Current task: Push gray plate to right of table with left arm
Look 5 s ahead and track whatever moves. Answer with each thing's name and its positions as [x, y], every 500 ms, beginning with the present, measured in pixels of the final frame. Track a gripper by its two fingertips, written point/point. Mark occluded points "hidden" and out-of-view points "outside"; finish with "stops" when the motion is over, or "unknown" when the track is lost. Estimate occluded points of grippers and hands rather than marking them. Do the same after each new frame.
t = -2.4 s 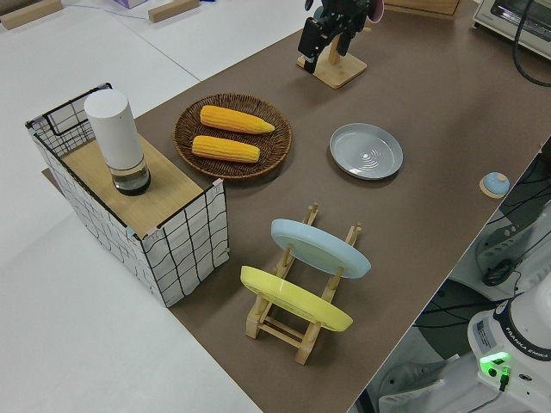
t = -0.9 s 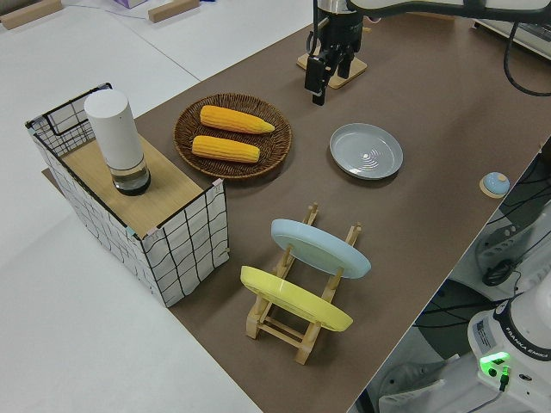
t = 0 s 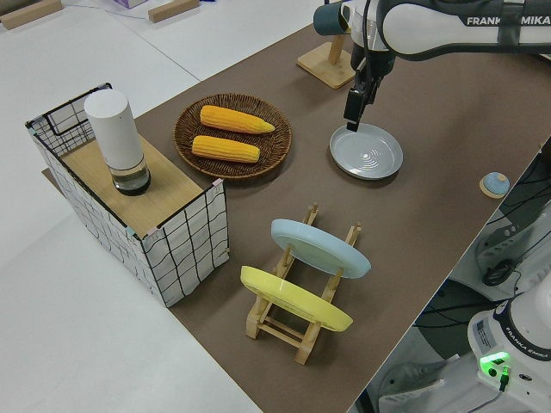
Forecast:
gray plate: [366, 151] [366, 151] [366, 151] [366, 151] [366, 151] [366, 151] [368, 150] [373, 147] [383, 137] [397, 124] [409, 112]
black robot gripper: [352, 129]/[368, 102] [357, 152]/[371, 125] [362, 175]/[375, 148] [361, 181]/[373, 154] [360, 185]/[371, 161] [361, 182]/[367, 168] [363, 178]/[367, 171] [367, 174]/[369, 170] [378, 163]/[380, 160] [394, 149]/[396, 146] [408, 136]/[410, 132]

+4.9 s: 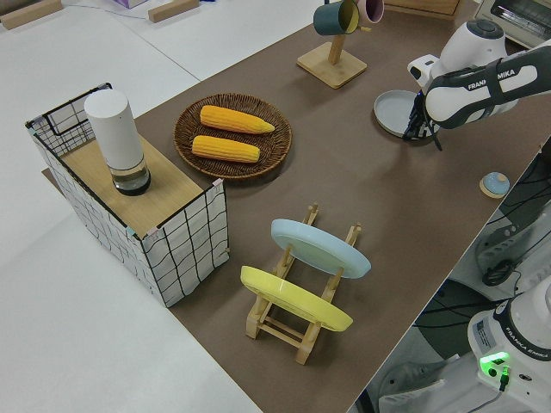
gray plate: [406, 114] [416, 105] [425, 96] [435, 87] [448, 79] [455, 75] stops
black robot gripper: [405, 139]/[407, 135] [416, 128]/[418, 125] [426, 118]/[428, 114] [437, 108]/[439, 105] [450, 100]/[452, 96] [457, 96]/[458, 89] [456, 96]/[455, 83] [455, 97]/[452, 77] [444, 89]/[441, 67] [423, 74]/[421, 54] [405, 59]/[406, 40]

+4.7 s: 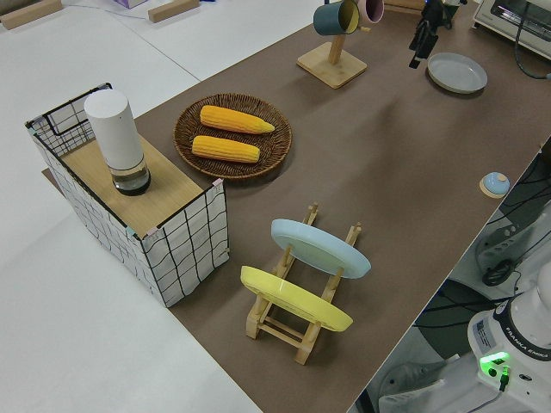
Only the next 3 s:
black robot gripper: [413, 67]/[412, 48] [398, 52]/[400, 33] [382, 41]/[388, 21] [360, 53]/[375, 34] [338, 65]/[362, 46] [332, 77]/[358, 58] [332, 90]/[358, 70]

